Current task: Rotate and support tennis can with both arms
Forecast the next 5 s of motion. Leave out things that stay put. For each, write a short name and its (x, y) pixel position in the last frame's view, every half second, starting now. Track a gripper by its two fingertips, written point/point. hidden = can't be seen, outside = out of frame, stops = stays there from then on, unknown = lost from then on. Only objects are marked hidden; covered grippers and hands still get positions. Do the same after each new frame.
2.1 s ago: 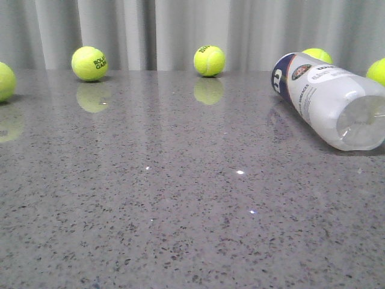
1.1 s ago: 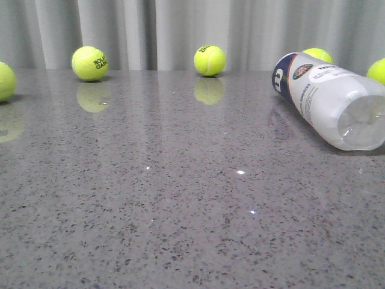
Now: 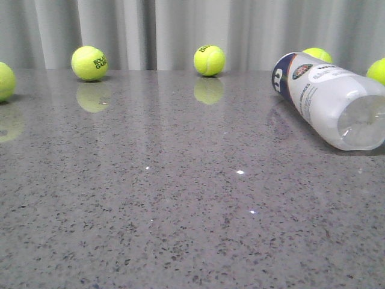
Wilson tennis ball can: (329, 98) (331, 99) (323, 99) (276, 98) (229, 97) (201, 98) (200, 101) (200, 101) (200, 102) (200, 104) (200, 106)
robot's right gripper: outside (320, 26)/(369, 30) (298, 91)/(337, 94) (282, 8)/(311, 7) (213, 56)/(219, 41) (192, 115)/(193, 96) (191, 111)/(193, 88) (191, 102)/(193, 79) (193, 85)/(195, 63) (197, 87)/(197, 65) (203, 92)/(202, 71)

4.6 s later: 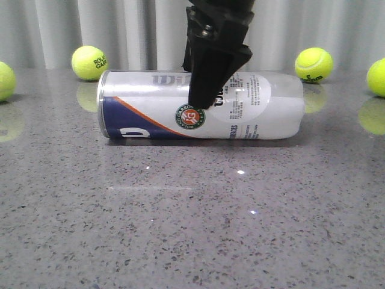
robot's right gripper: (198, 88)/(198, 66) (204, 91)/(203, 70) (208, 68)/(207, 48) outside outside outside outside outside outside outside outside

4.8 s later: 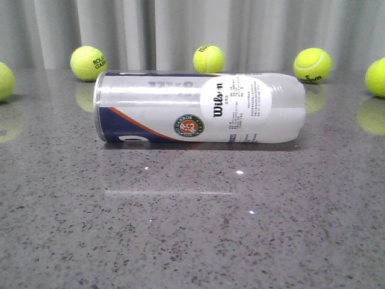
Wilson tennis ball can: (200, 107) (200, 107) (200, 107) (200, 107) (200, 107) (201, 104) (182, 75) (73, 29) (2, 89) (2, 108) (2, 103)
robot's left gripper: outside outside outside outside (57, 86)/(84, 42) (119, 104)/(137, 71) (127, 41)/(128, 39) outside outside outside outside

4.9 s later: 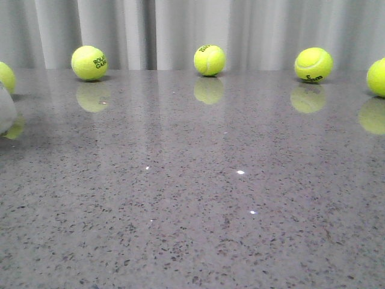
Wilson tennis ball can: (2, 105) (2, 96) (3, 86) (3, 78) stops

